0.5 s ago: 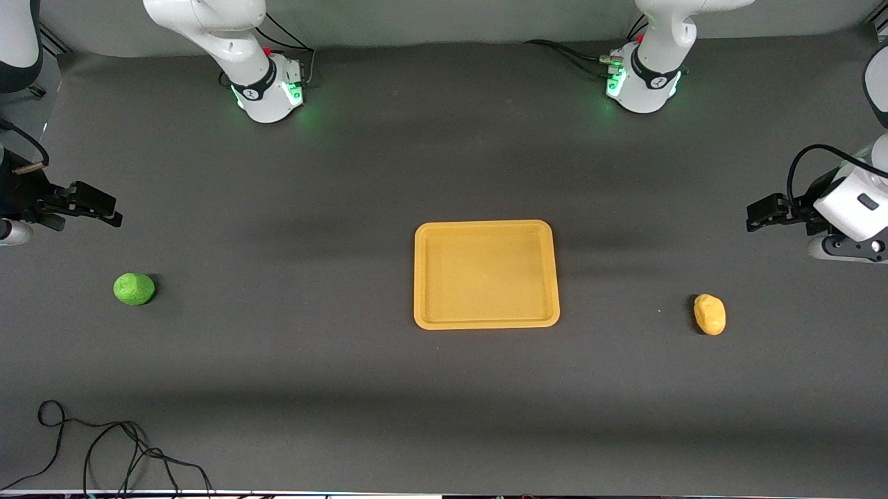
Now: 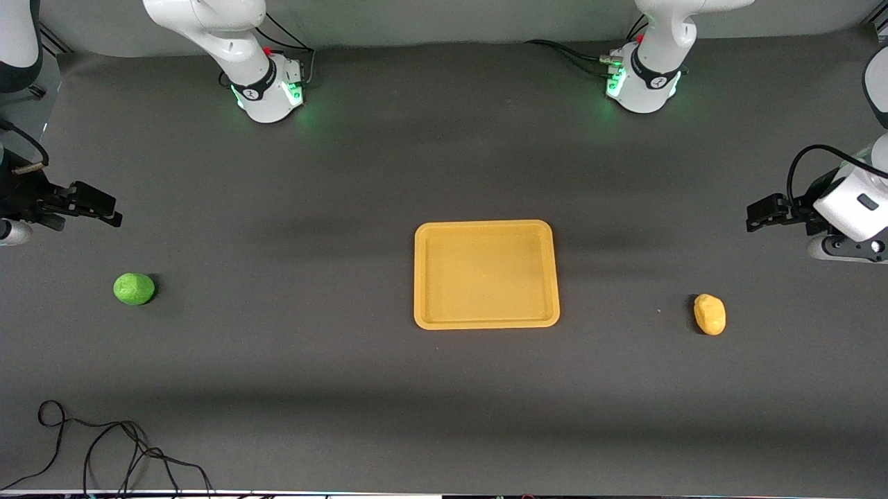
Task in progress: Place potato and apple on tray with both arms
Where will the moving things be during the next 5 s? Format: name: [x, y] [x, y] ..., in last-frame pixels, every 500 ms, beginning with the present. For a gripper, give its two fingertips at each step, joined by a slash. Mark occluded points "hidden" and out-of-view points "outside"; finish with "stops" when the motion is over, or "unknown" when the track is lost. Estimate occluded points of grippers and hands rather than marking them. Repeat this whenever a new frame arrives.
green apple: [133, 288] [133, 288] [133, 288] [133, 288] [133, 288] [133, 288] [133, 288] [127, 284] [120, 279] [113, 273] [243, 269]
yellow potato: [709, 313] [709, 313] [709, 313] [708, 312] [706, 310] hidden hidden hidden hidden [534, 265] [534, 265]
robot's left gripper: [751, 226]/[806, 230] [738, 246]/[790, 249] [717, 308]/[761, 312] [693, 320]/[731, 323] [706, 317]/[726, 317] [641, 313]/[663, 312] [530, 274]/[552, 274] [527, 271]/[548, 271] [522, 270]/[542, 270] [524, 280]/[562, 280] [646, 282]/[697, 282]
robot's right gripper: [66, 225]/[118, 222] [66, 226]/[119, 222] [29, 241]/[78, 239] outside/[37, 236] [67, 270]/[105, 268] [106, 287]/[140, 285] [118, 292]/[146, 291] [104, 306]/[128, 302] [42, 272]/[74, 267] [97, 281]/[131, 277] [216, 274]/[250, 275]

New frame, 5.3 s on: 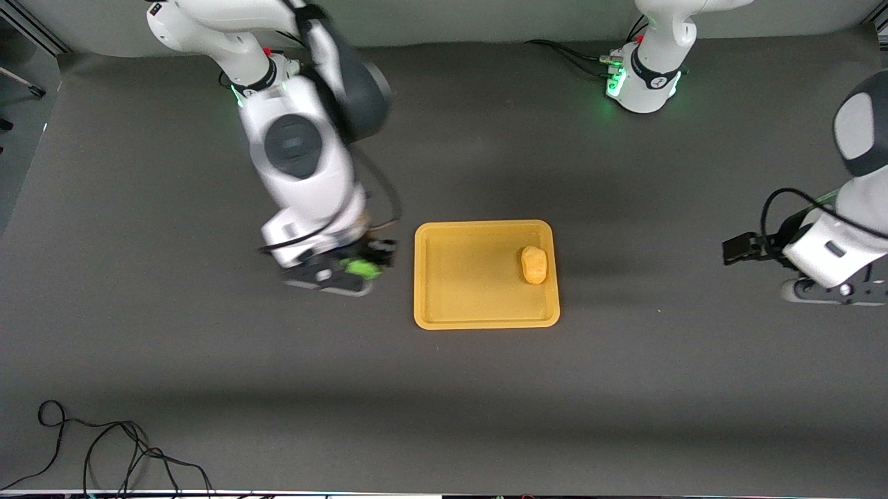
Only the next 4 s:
green apple: [361, 263] [472, 229] [477, 265] [476, 271] stops
robot's left gripper: [729, 259]/[783, 261] [748, 244]/[807, 246] [780, 209]/[844, 212] [775, 219]/[837, 222] [768, 224]/[827, 228] stops
robot's right gripper: [348, 260]/[380, 266] [461, 232]/[491, 239] [466, 268]/[491, 273] [464, 272]/[490, 278] [456, 264]/[495, 274] [382, 235]/[429, 249] [228, 238]/[279, 247] [101, 223]/[149, 225] [65, 224]/[115, 225]

